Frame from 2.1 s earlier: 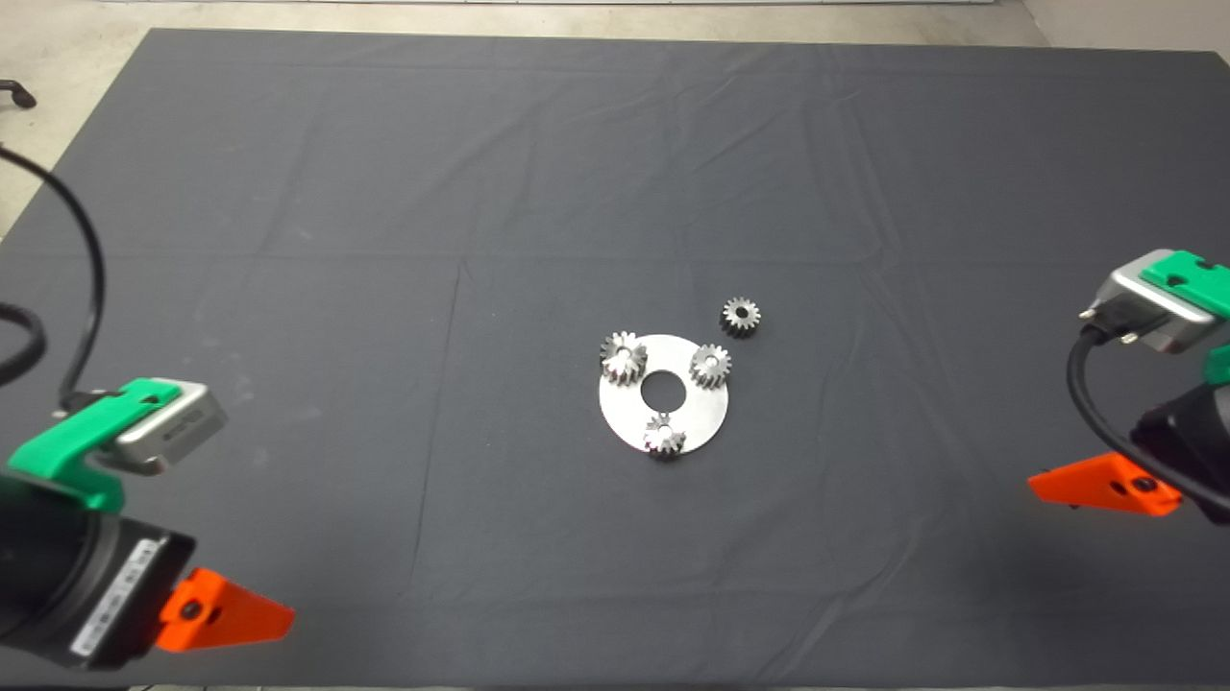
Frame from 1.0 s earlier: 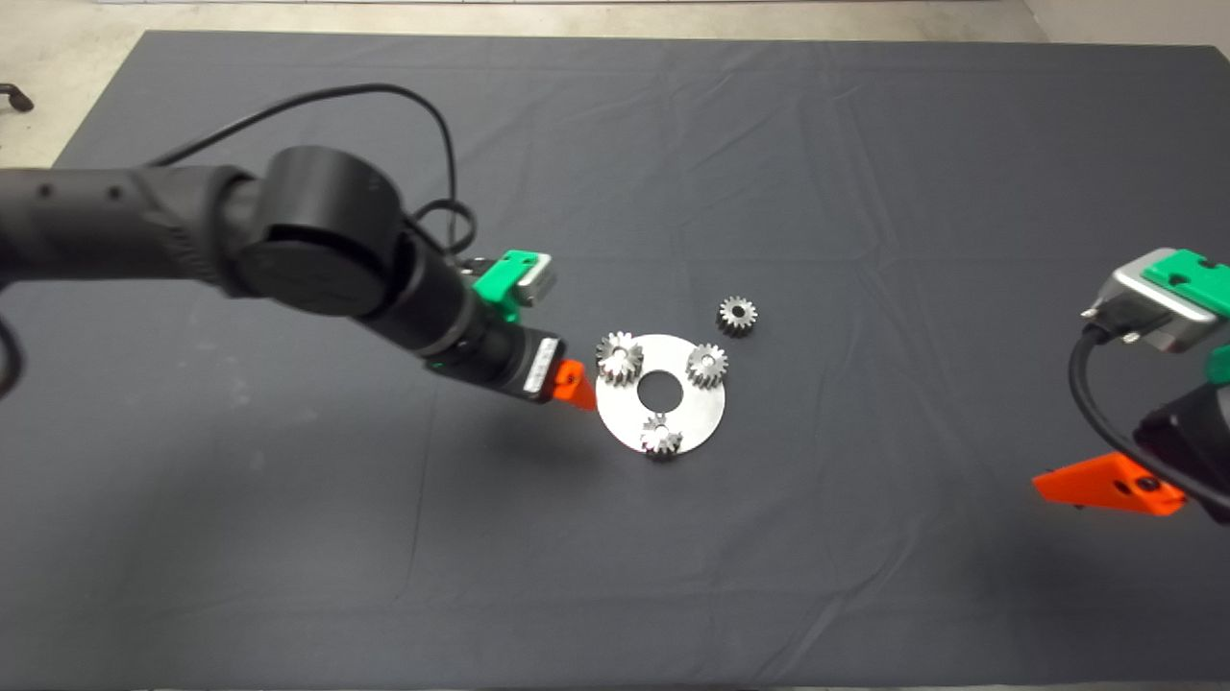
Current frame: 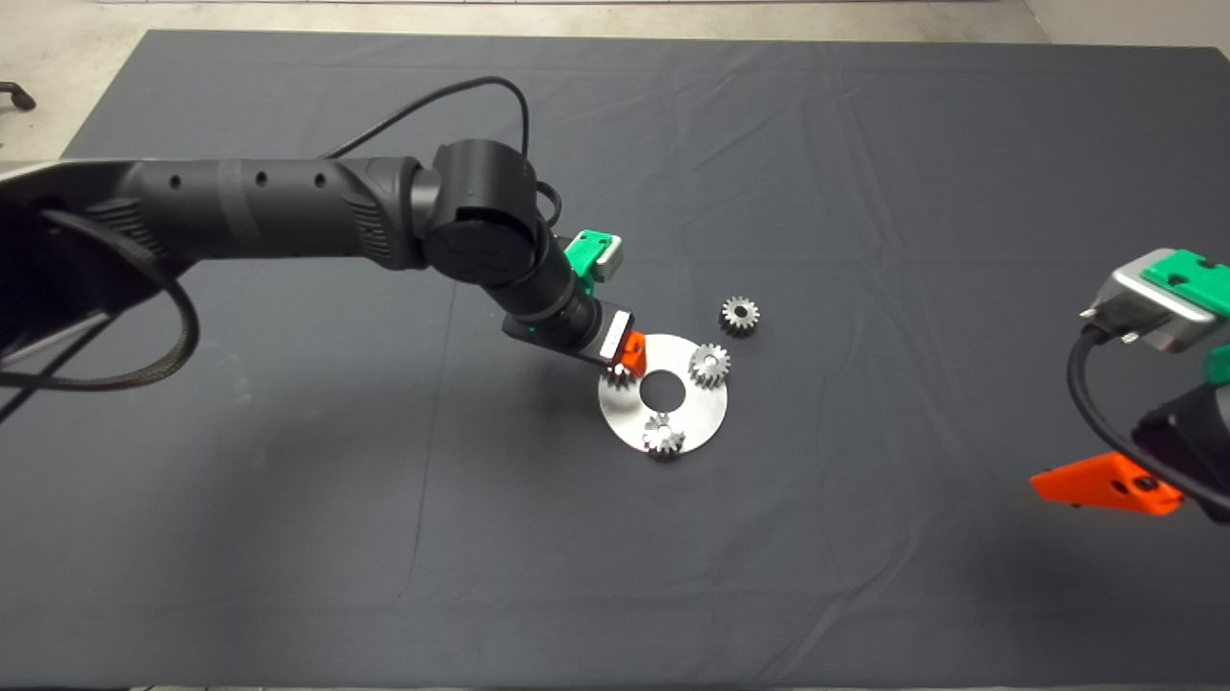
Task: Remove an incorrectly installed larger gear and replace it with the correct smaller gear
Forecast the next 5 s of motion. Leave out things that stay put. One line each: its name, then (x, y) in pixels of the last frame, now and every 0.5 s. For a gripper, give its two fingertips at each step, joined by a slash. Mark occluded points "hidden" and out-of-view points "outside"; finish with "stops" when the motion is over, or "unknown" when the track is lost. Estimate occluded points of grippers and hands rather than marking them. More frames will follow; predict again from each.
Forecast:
robot's left gripper: (549, 348)/(628, 367) (570, 338)/(645, 365) (562, 346)/(636, 373) (580, 348)/(651, 378) (581, 349)/(644, 376) (587, 350)/(642, 374) (589, 350)/(637, 370) (594, 350)/(634, 367) stops

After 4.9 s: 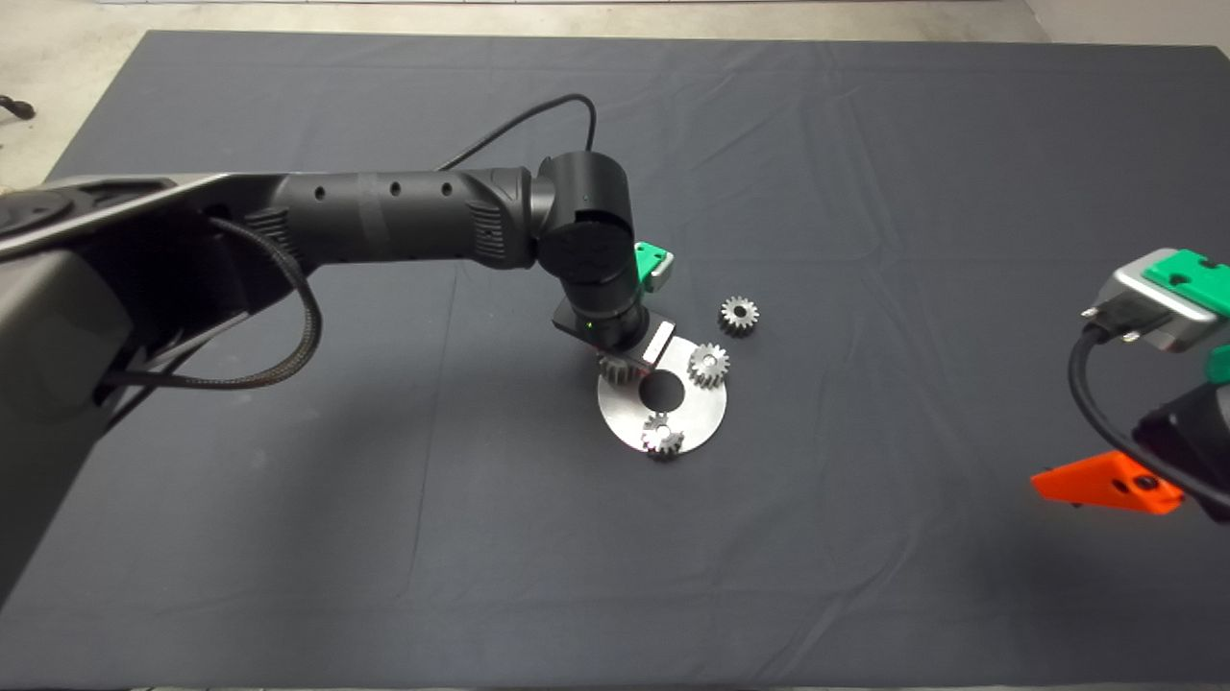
large silver gear: (621, 357) (619, 353) (615, 331) (598, 322) (553, 325) (481, 358) (491, 384) (503, 391) stops
robot's left gripper: (602, 352)/(633, 365) (602, 348)/(633, 361) (601, 326)/(631, 339) (583, 311)/(614, 323) (539, 317)/(571, 331) (465, 354)/(499, 364) (473, 379)/(506, 390) (480, 388)/(513, 400) (479, 387)/(516, 400) (468, 381)/(514, 397) (396, 322)/(460, 345)
robot's right gripper: (1051, 490)/(1152, 436) (1051, 490)/(1152, 436) (1051, 490)/(1152, 436) (1051, 490)/(1152, 436) (1054, 488)/(1157, 437) (1055, 487)/(1159, 438) (1056, 487)/(1160, 438) (1055, 487)/(1160, 438) (1055, 487)/(1160, 438) (1056, 487)/(1160, 438) (1044, 469)/(1135, 407)

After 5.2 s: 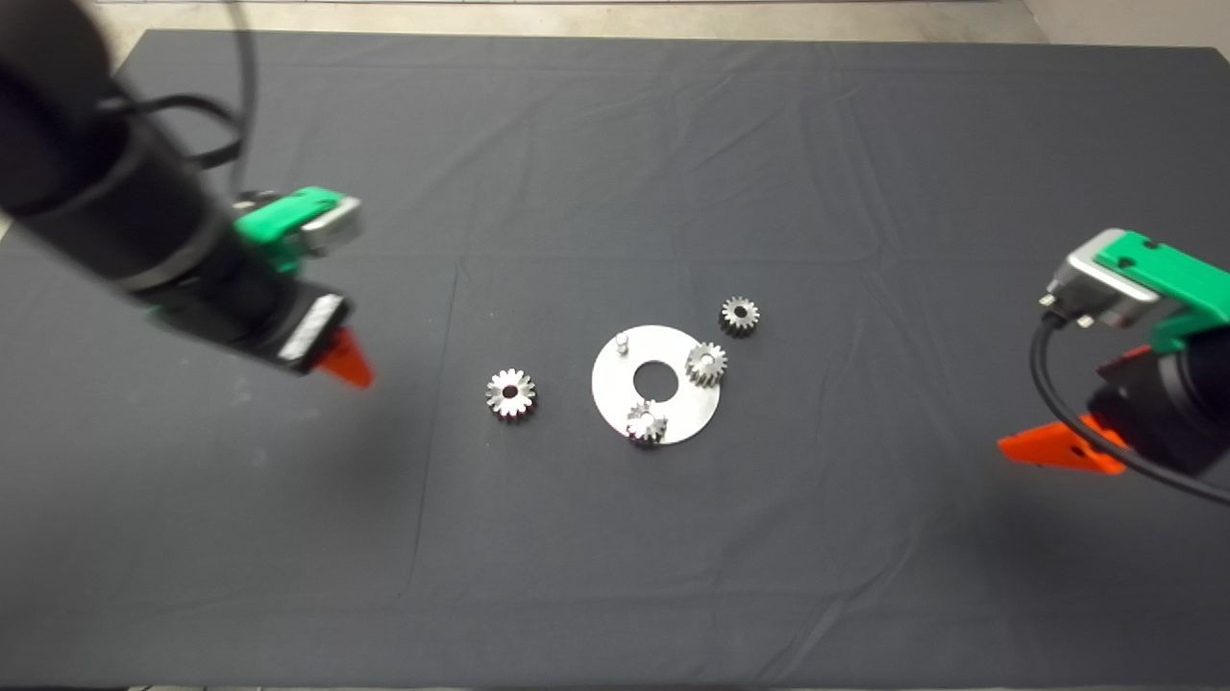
robot's left gripper: (291, 359)/(366, 379) (191, 499)/(292, 539) (163, 524)/(283, 569) (147, 519)/(277, 563) (145, 520)/(276, 564) (137, 523)/(269, 564) stops
robot's right gripper: (1018, 454)/(1102, 389) (910, 391)/(984, 341) (818, 344)/(889, 301) (769, 323)/(835, 295) (752, 327)/(814, 296) (743, 315)/(805, 284) (723, 327)/(784, 296) (724, 326)/(783, 297) (723, 327)/(775, 302) (719, 328)/(764, 306) (722, 327)/(761, 307)

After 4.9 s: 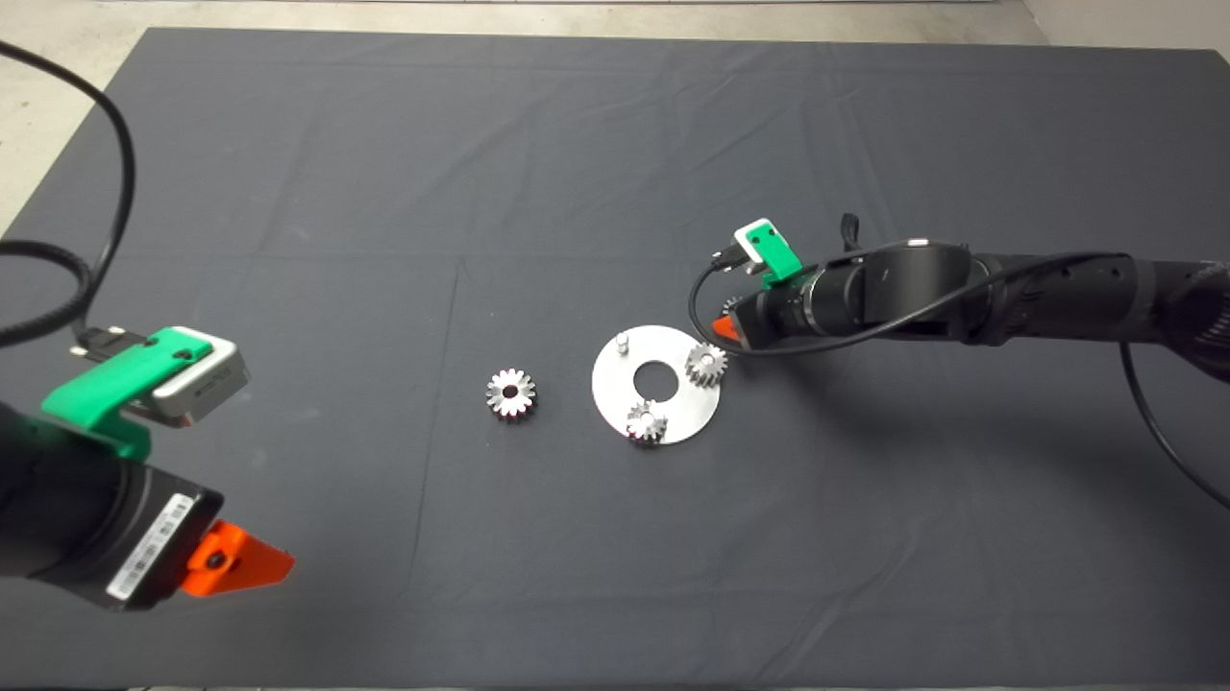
small silver gear: (740, 315) (740, 315) (740, 315) (740, 315) (739, 314) (728, 285) (691, 275) hidden hidden hidden hidden
robot's right gripper: (722, 327)/(761, 307) (725, 325)/(758, 309) (727, 325)/(754, 311) (728, 325)/(753, 313) (726, 323)/(750, 311) (726, 298)/(750, 285) (688, 281)/(713, 267) (644, 302)/(670, 288) (611, 318)/(637, 302) stops

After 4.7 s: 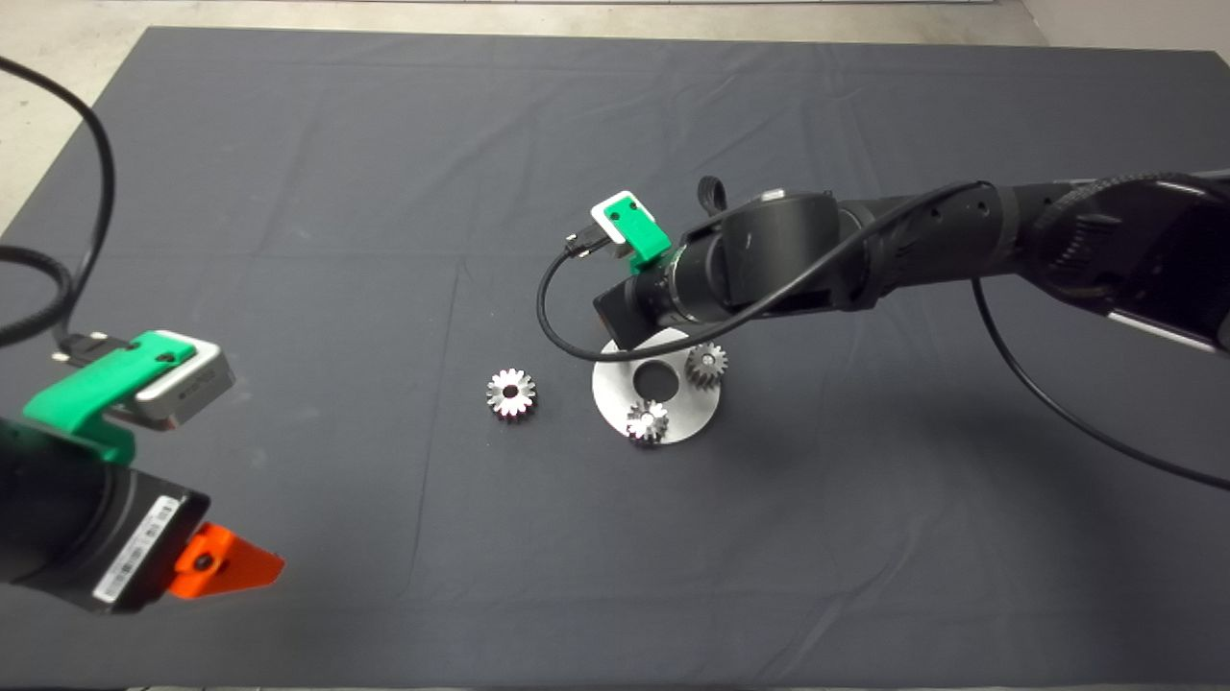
robot's right gripper: (611, 322)/(637, 306) (611, 326)/(637, 311) (607, 343)/(633, 327) (605, 339)/(631, 324) (608, 339)/(634, 323) stops

